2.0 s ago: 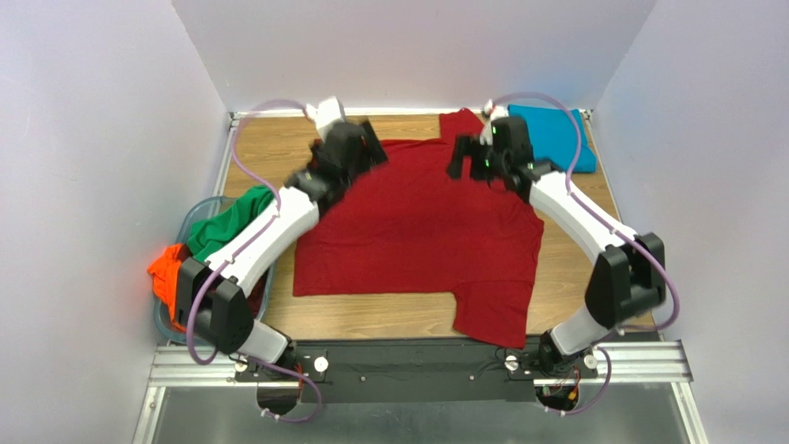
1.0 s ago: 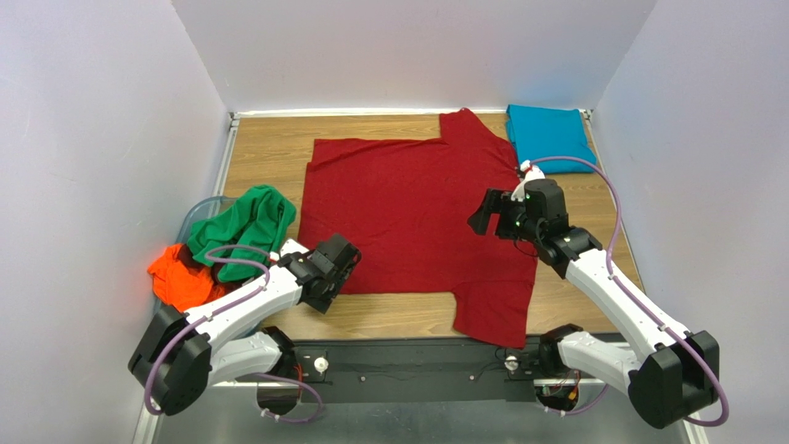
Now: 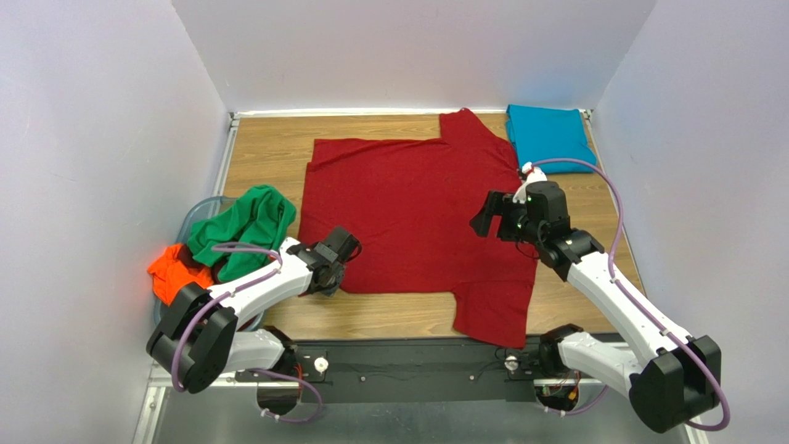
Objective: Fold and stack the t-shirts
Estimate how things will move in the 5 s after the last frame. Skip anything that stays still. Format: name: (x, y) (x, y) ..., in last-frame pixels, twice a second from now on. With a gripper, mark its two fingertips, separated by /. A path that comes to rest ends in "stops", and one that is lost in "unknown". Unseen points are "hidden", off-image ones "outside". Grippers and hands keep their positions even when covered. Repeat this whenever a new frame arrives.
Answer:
red t-shirt: (425, 221) (425, 221) (425, 221) (425, 221) (425, 221) (423, 216) (422, 207) (422, 200) (422, 195) stops
left gripper: (338, 285)/(330, 294) (335, 289)/(328, 296) (334, 290)/(328, 296) (334, 290)/(328, 296) (334, 290)/(328, 296) (339, 280)/(332, 286) (342, 264)/(336, 270) (343, 246)/(337, 252) (345, 231)/(339, 238) (346, 221)/(340, 227) (352, 211)/(343, 219)
right gripper: (477, 233)/(504, 239) (451, 291)/(479, 288) (462, 330)/(489, 324) (475, 337)/(497, 333) (488, 336)/(497, 334) (483, 302)/(491, 302) (484, 268)/(491, 269) (484, 246)/(491, 248) (481, 232)/(489, 234) (480, 221)/(487, 223) (480, 207)/(487, 208)

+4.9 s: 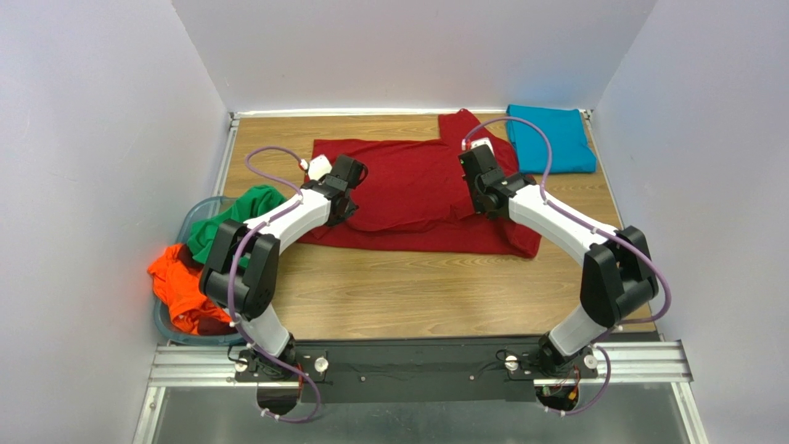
left gripper: (350, 213)/(344, 220) (359, 200)/(340, 216) (364, 189)/(335, 207) (354, 217)/(328, 234) (340, 210)/(321, 226) (333, 212)/(323, 220) (329, 200)/(322, 206) (332, 186)/(316, 201) (344, 183)/(318, 202) (352, 184)/(324, 203) (357, 178)/(328, 198)
right gripper: (481, 211)/(488, 212) (476, 191)/(483, 191) (473, 202)/(498, 203) (470, 229)/(493, 231) (470, 234)/(492, 234) (471, 234)/(492, 234) (471, 234)/(492, 234) (471, 234)/(492, 234) (470, 229)/(492, 230) (467, 215)/(486, 216) (475, 205)/(482, 206)

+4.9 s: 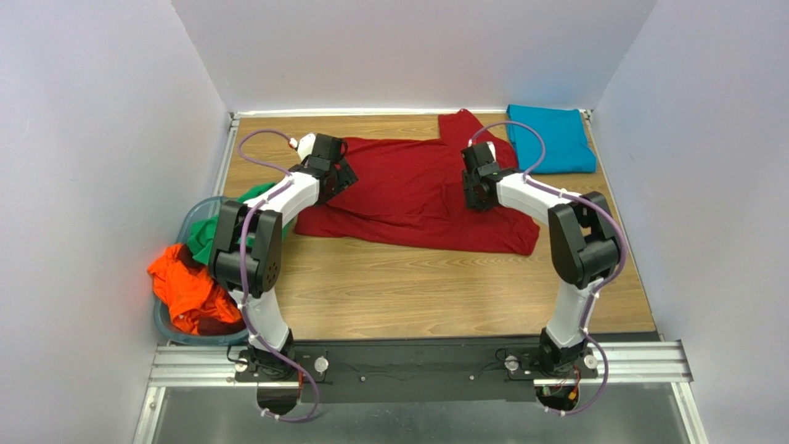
left gripper: (356, 180)/(328, 200) (358, 173)/(330, 193) (355, 170)/(326, 190) (352, 170)/(324, 190) (357, 188)/(329, 207) (362, 194)/(334, 212) (371, 169)/(343, 186) (360, 168)/(330, 186) (358, 204)/(329, 222) stops
right gripper: (472, 208)/(480, 210) (482, 195)/(490, 196) (494, 190)/(502, 191) (502, 184)/(509, 184) (491, 195)/(512, 199) (474, 217)/(499, 220) (472, 226)/(496, 227) (450, 222)/(477, 222) (410, 221)/(434, 214) (403, 220)/(426, 211) (397, 228)/(418, 217)

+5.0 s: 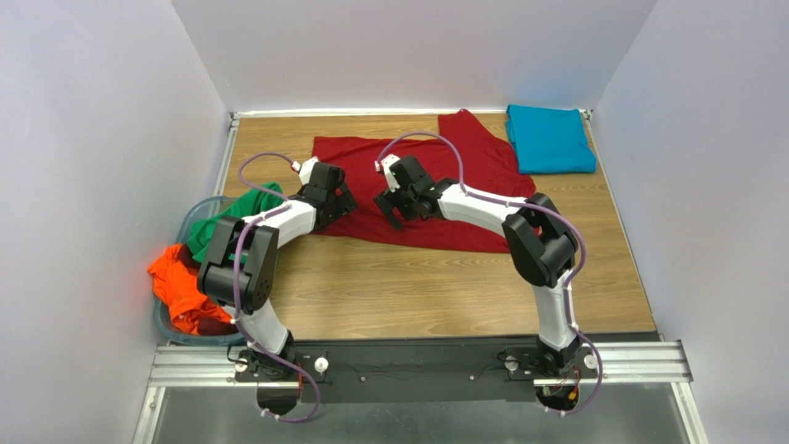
red t-shirt: (422, 189) (423, 184) (422, 186) (422, 188) (433, 210) (439, 230) (438, 240) (438, 242) (440, 246) stops
left gripper: (356, 206)/(328, 223) (355, 206)/(327, 223) (354, 208)/(325, 226) (354, 209)/(325, 228) (369, 233)/(341, 253) (371, 255)/(345, 276) (367, 263)/(342, 285) (375, 225)/(346, 244) (348, 179)/(312, 205) (330, 173)/(287, 204) (324, 180)/(276, 211)
right gripper: (397, 228)/(418, 217) (393, 211)/(408, 205) (410, 222)/(434, 215) (454, 233)/(476, 233) (477, 254)/(500, 258) (490, 265)/(513, 273) (495, 254)/(518, 264) (488, 253)/(510, 262) (490, 266)/(512, 278) (484, 249)/(509, 259) (464, 245)/(485, 249)

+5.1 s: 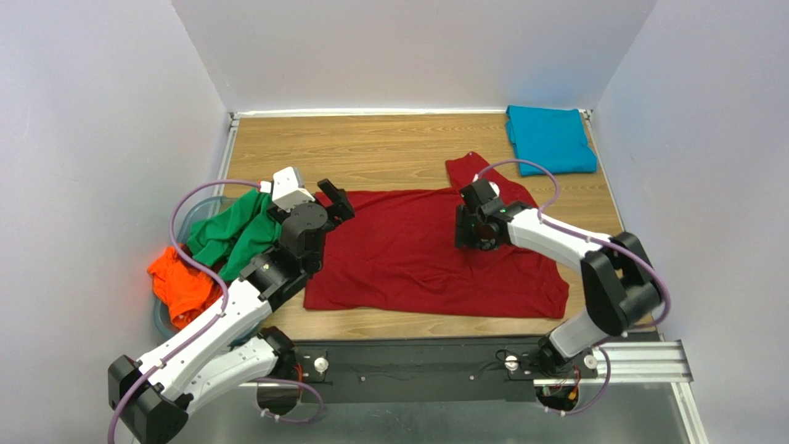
left gripper: (323, 181)/(275, 212) (320, 185)/(271, 216) (323, 184)/(274, 215) (330, 177)/(283, 208) (353, 172)/(320, 189) (364, 176)/(337, 192) (355, 180)/(330, 196) (346, 183)/(325, 198) (340, 185)/(326, 195) (334, 186)/(327, 193) (332, 186)/(326, 192)
right gripper: (460, 245)/(480, 248) (467, 243)/(476, 244) (461, 243)/(470, 245) (444, 240)/(466, 242) (455, 227)/(481, 231) (464, 239)/(488, 243) (465, 242)/(489, 245) (466, 242)/(489, 245) (466, 243)/(489, 246) (465, 226)/(489, 229) (466, 178)/(491, 186)

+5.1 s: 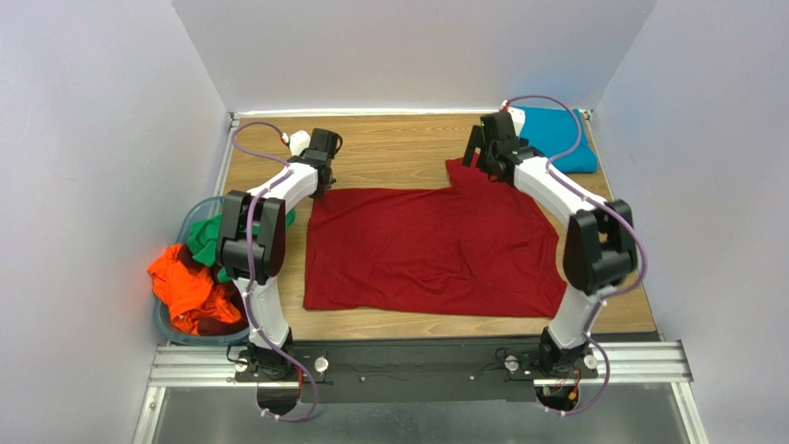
red t-shirt: (441, 248) (441, 248) (441, 248) (441, 248) (441, 248) (435, 257) (435, 264) stops
left gripper: (332, 186)/(325, 191) (332, 188)/(326, 193) (333, 190)/(327, 195) (333, 191)/(327, 196) (334, 194)/(328, 199) (332, 208)/(326, 213) (326, 222)/(320, 227) (324, 229)/(318, 234) (325, 240)/(318, 246) (329, 242)/(313, 255) (335, 232)/(308, 253)
right gripper: (466, 165)/(492, 174) (459, 148)/(480, 154) (464, 154)/(476, 158) (474, 163)/(482, 166) (485, 173)/(492, 175) (495, 209)/(503, 212) (508, 224)/(516, 226) (513, 236)/(520, 238) (514, 254)/(523, 257) (503, 267)/(520, 272) (488, 263)/(517, 270)

